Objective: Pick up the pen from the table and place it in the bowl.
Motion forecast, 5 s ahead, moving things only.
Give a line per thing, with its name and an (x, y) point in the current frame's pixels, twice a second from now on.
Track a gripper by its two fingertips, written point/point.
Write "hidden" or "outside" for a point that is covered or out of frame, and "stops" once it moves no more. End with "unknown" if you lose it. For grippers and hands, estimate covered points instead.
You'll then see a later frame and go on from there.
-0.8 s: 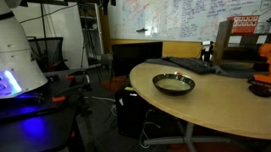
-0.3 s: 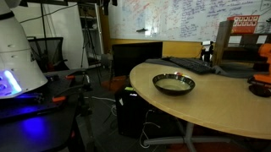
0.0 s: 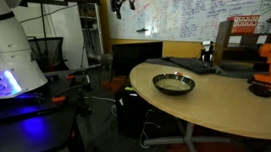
white marker pen with orange band: (182, 75) (182, 75) (182, 75) (182, 75) (182, 75) (182, 75) (182, 75) (182, 75) (184, 74) (186, 73) (189, 72)
gripper: (133, 10)/(120, 19) (170, 30)/(154, 36) (181, 47)/(168, 51) (178, 56)/(167, 59) (180, 63)/(169, 66) (181, 64)/(170, 67) (181, 65)/(170, 68) (183, 69)/(173, 72) (183, 74)/(176, 76) (183, 75)/(179, 76) (189, 71)/(185, 72)

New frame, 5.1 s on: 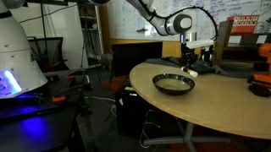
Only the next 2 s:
white marker pen with orange band: (189, 72) (189, 73) (185, 76) (174, 80) (168, 83)
gripper: (190, 71)/(186, 72) (190, 72)/(185, 72) (188, 75)/(182, 74) (180, 79)/(174, 78) (172, 82)/(163, 80)

